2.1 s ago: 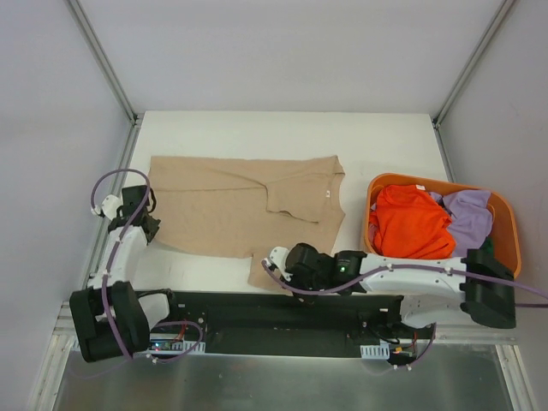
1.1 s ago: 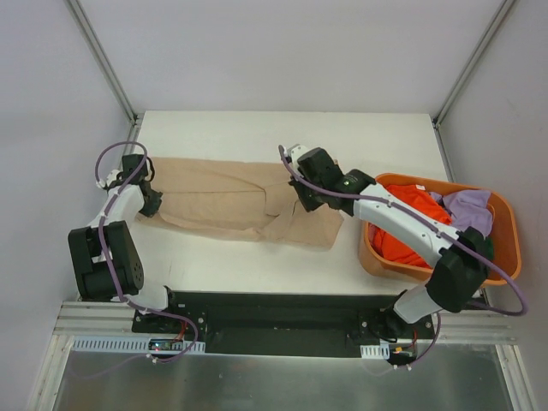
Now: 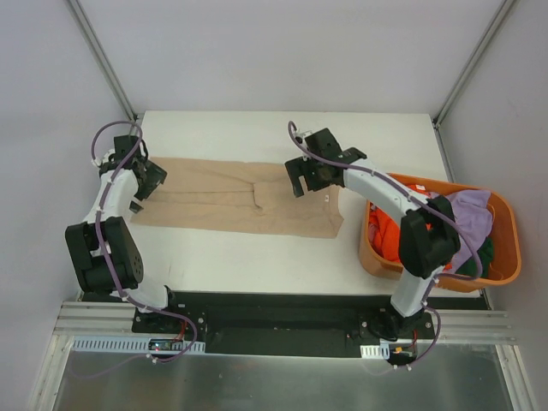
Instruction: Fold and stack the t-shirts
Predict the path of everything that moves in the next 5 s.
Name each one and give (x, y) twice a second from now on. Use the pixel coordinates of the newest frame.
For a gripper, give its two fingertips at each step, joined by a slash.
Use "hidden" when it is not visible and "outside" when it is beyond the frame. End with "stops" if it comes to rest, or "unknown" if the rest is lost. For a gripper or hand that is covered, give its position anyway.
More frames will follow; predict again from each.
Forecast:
tan t-shirt: (240, 197) (240, 197) (240, 192) (241, 214) (241, 214) (245, 212) (263, 200) (279, 189) (275, 191) (270, 192) (267, 194)
robot's left gripper: (143, 206)/(161, 183) (178, 203)/(199, 185) (195, 222)/(214, 203) (233, 242)/(258, 227) (196, 241)/(221, 224) (189, 247)/(213, 229) (202, 246)/(227, 231) (231, 262)/(254, 255) (248, 270)/(258, 266) (240, 266)/(240, 266) (222, 268)/(223, 268)
robot's right gripper: (295, 192)/(320, 183) (278, 228)/(303, 228) (284, 184)/(306, 191) (280, 156)/(301, 162) (250, 197)/(274, 192) (242, 236)/(266, 231) (277, 193)/(301, 193) (294, 205)/(320, 197) (307, 230)/(333, 227) (300, 250)/(326, 241) (292, 282)/(312, 267)

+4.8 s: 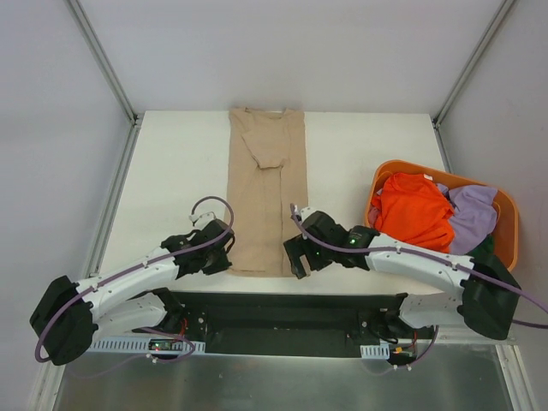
tan t-shirt: (267, 193) (266, 195) (264, 203) (263, 218) (265, 199) (266, 185) (266, 184) stops
robot's left gripper: (226, 266)/(227, 266) (221, 269)/(222, 268) (214, 277)/(215, 277) (217, 280)/(217, 280) (228, 226)/(229, 226) (231, 181)/(232, 181) (234, 181)/(235, 180) (224, 179)/(251, 174) (213, 207)/(239, 196) (210, 233)/(236, 221) (214, 233)/(237, 222)
robot's right gripper: (293, 270)/(318, 257) (295, 281)/(308, 270) (297, 287)/(297, 286) (293, 299)/(294, 299) (290, 241)/(290, 240) (294, 200)/(295, 200) (300, 192)/(300, 192) (297, 189)/(311, 184) (274, 213)/(295, 203) (275, 179)/(295, 173) (297, 193)/(319, 185)

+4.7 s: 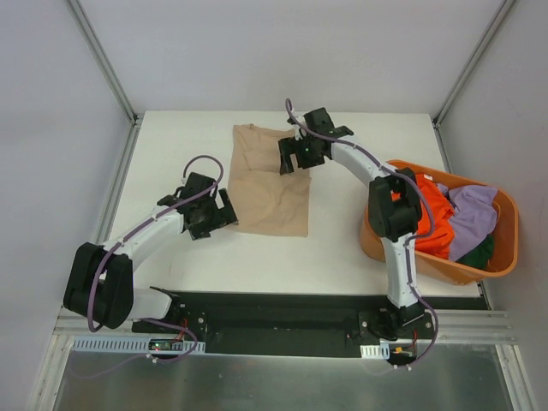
tan t-shirt: (270, 182) (270, 181) (270, 181) (271, 181) (269, 196) (267, 212) (257, 231) (241, 243) (250, 234) (254, 230) (254, 229)
robot's left gripper: (211, 234)/(237, 222) (216, 231)/(235, 221) (223, 226)/(233, 221) (228, 223)/(229, 222) (224, 222)/(225, 221) (216, 228)/(216, 228) (190, 236)/(191, 236) (190, 222)/(191, 221) (223, 193)/(224, 192) (222, 188)/(245, 177) (236, 189)/(263, 181)
robot's right gripper: (282, 174)/(303, 167) (304, 188)/(327, 181) (308, 208)/(330, 201) (292, 241)/(307, 221) (291, 245)/(298, 231) (288, 256)/(289, 254) (256, 297)/(256, 297) (257, 279)/(257, 279) (297, 241)/(297, 241) (303, 229)/(314, 226) (266, 245)/(288, 233)

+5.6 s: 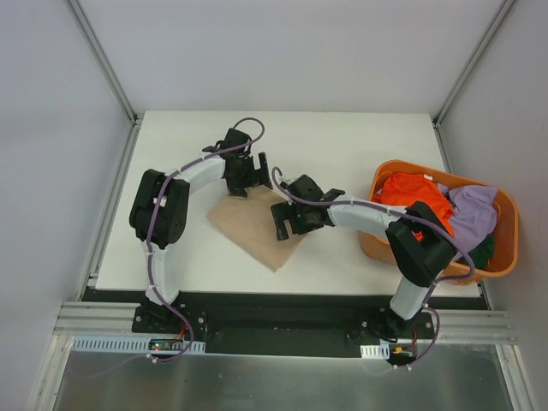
tan t-shirt: (259, 223) (259, 235) (258, 235) (256, 232) (256, 231) (255, 229) (229, 180) (177, 149) (173, 146) stops
robot's left gripper: (247, 194)/(271, 187) (222, 211)/(249, 203) (226, 210)/(252, 203) (224, 205)/(251, 196) (200, 244)/(222, 233) (218, 229)/(219, 228) (202, 170)/(203, 169) (142, 137)/(143, 136) (142, 135)/(143, 135) (124, 130)/(152, 125) (171, 157)/(201, 144)
robot's right gripper: (280, 237)/(303, 229) (277, 218)/(301, 204) (299, 249)/(323, 237) (311, 250)/(336, 238) (317, 254)/(342, 242) (318, 252)/(344, 241) (322, 249)/(348, 236) (322, 251)/(348, 238) (320, 254)/(346, 243) (321, 251)/(348, 241) (321, 235)/(349, 227)

